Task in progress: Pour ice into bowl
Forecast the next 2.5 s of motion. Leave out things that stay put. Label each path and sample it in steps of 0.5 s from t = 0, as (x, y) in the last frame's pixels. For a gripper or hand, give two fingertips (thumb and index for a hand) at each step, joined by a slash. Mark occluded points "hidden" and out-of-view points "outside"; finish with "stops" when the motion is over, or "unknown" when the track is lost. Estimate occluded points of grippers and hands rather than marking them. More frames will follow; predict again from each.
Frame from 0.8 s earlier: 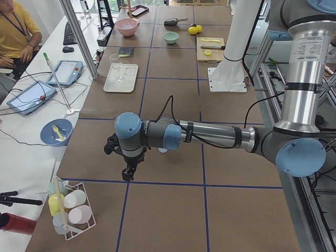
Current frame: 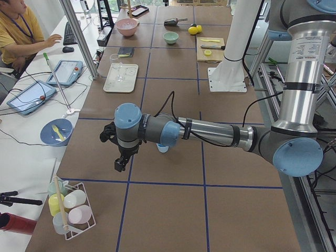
hand on the left: (56, 38)/(62, 38) (60, 38)/(66, 38) (65, 38)/(70, 39) stops
hand on the right: (14, 67)/(17, 71) (35, 49)/(38, 49) (55, 31)/(59, 27) (60, 26)/(65, 22) stops
robot's left gripper: (123, 169)/(135, 153) (137, 166)/(143, 148) (137, 174)/(142, 155) (146, 177)/(149, 158) (154, 182)/(158, 163) (152, 185)/(156, 166)

